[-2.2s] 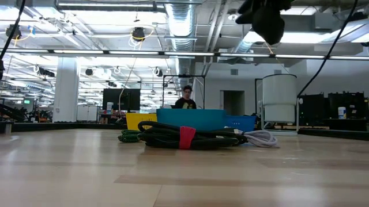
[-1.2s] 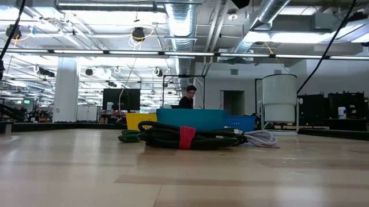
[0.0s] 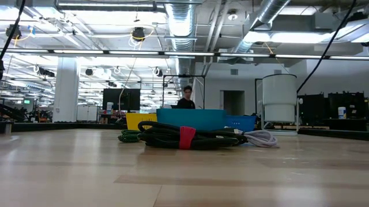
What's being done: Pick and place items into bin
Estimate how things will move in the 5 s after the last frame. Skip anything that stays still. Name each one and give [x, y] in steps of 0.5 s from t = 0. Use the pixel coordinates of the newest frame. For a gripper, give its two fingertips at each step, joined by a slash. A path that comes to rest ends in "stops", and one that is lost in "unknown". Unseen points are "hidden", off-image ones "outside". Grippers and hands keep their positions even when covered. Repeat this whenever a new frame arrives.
robot's right gripper: outside outside outside outside outside outside outside outside [219, 35]/[221, 29] [227, 65]/[229, 61] [231, 94]/[232, 91]

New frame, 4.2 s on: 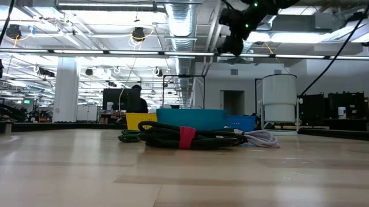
white coiled cable: [253, 138] [253, 138] [253, 138] [253, 138] [253, 138] [253, 138] [253, 138] [253, 138] [253, 138] [253, 138] [244, 128]
robot's left gripper: outside outside outside outside outside outside [137, 8]/outside [122, 27]/[121, 12] [121, 30]/[120, 18] [121, 34]/[120, 23] [121, 35]/[120, 23]
robot's right gripper: [223, 51]/[225, 46] [230, 73]/[231, 70] [232, 105]/[232, 101] [234, 113]/[234, 107] [234, 108]/[233, 102] [231, 78]/[231, 72] [229, 45]/[231, 46] [239, 72]/[241, 75] [257, 102]/[258, 106] [261, 133]/[263, 136] [264, 142]/[264, 144]

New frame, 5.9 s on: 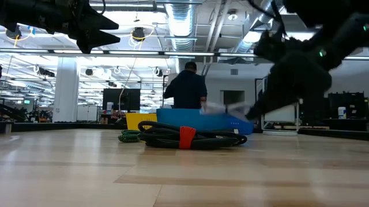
white coiled cable: [228, 111] [211, 55] [204, 36] [203, 33] [202, 31] [201, 31] [201, 33] [200, 34] [199, 37] [198, 41] [194, 53]
robot's left gripper: [120, 38]/[119, 27] [122, 31]/[120, 18] [131, 25]/[119, 7] [153, 36]/[147, 18] [175, 32]/[168, 12] [191, 35]/[185, 14] [190, 30]/[188, 24] [190, 32]/[189, 27] [190, 32]/[189, 28] [190, 37]/[189, 33] [188, 49]/[188, 46]
robot's right gripper: [248, 118]/[248, 118] [226, 54]/[226, 55] [219, 46]/[219, 46] [218, 43]/[218, 43] [217, 42]/[217, 42] [217, 42]/[217, 42] [217, 42]/[217, 42] [217, 41]/[217, 41] [222, 41]/[221, 41] [230, 55]/[230, 53] [242, 71]/[243, 69]

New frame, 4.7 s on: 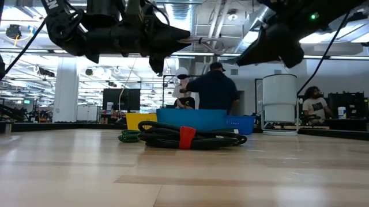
white coiled cable: [197, 43] [177, 55] [146, 67] [138, 80] hidden hidden hidden hidden hidden hidden hidden
robot's left gripper: [190, 39]/[189, 35] [180, 54]/[181, 52] [136, 60]/[138, 61] [140, 80]/[143, 80] [142, 81]/[145, 82] [140, 81]/[146, 82] [140, 81]/[146, 82] [143, 83]/[150, 83] [149, 79]/[155, 78] stops
robot's right gripper: [237, 64]/[238, 61] [243, 73]/[244, 70] [242, 71]/[243, 69] [241, 71]/[242, 68] [241, 71]/[242, 68] [241, 71]/[242, 68] [241, 71]/[242, 68] [242, 60]/[239, 60] [245, 90]/[244, 91] [246, 95]/[244, 98] [239, 123]/[235, 121]

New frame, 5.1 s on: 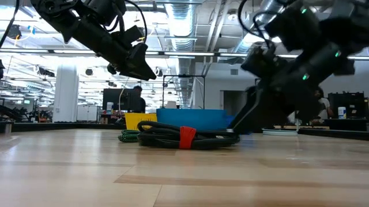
black coiled cable: [189, 137] [174, 137] [170, 136] [165, 135] [161, 135] [160, 136] [163, 135] [166, 135] [168, 129] [175, 96] [179, 60]
black cable with red strap: [189, 137] [188, 137] [188, 137] [187, 138] [187, 138] [187, 138] [191, 138] [198, 139] stops
robot's left gripper: [150, 79]/[155, 78] [150, 79]/[155, 78] [150, 79]/[155, 78] [149, 79]/[155, 79] [149, 80]/[155, 79] [149, 80]/[155, 79] [149, 80]/[154, 80] [149, 81]/[155, 80] [149, 81]/[155, 80] [150, 81]/[155, 80] [163, 67]/[161, 61]
robot's right gripper: [234, 133]/[229, 129] [221, 141]/[217, 139] [220, 138]/[215, 136] [213, 138]/[207, 137] [213, 128]/[205, 126] [209, 122]/[200, 121] [204, 131]/[195, 131] [203, 142]/[197, 142] [203, 141]/[199, 141] [210, 103]/[206, 104] [212, 65]/[209, 65]

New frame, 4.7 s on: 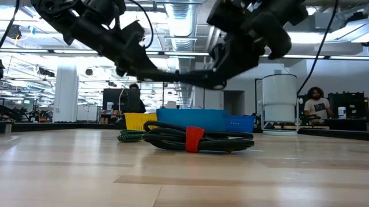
black coiled cable: [179, 78] [180, 47] [178, 39] [176, 44] [175, 45] [175, 44] [172, 53] [166, 67] [153, 78] [140, 88] [142, 94]
robot's left gripper: [157, 77]/[161, 74] [163, 64]/[159, 58] [161, 57]/[154, 52] [167, 37]/[159, 31] [165, 42]/[160, 39] [163, 43]/[162, 43] [163, 45]/[162, 45] [162, 65]/[162, 65] [150, 74]/[150, 75] [137, 85]/[138, 86] [139, 91]/[140, 91]
robot's right gripper: [210, 86]/[207, 87] [210, 53]/[207, 54] [205, 51]/[201, 52] [201, 58]/[198, 58] [200, 57]/[198, 58] [200, 57]/[198, 57] [195, 47]/[191, 51] [198, 50]/[192, 54] [199, 50]/[194, 56] stops

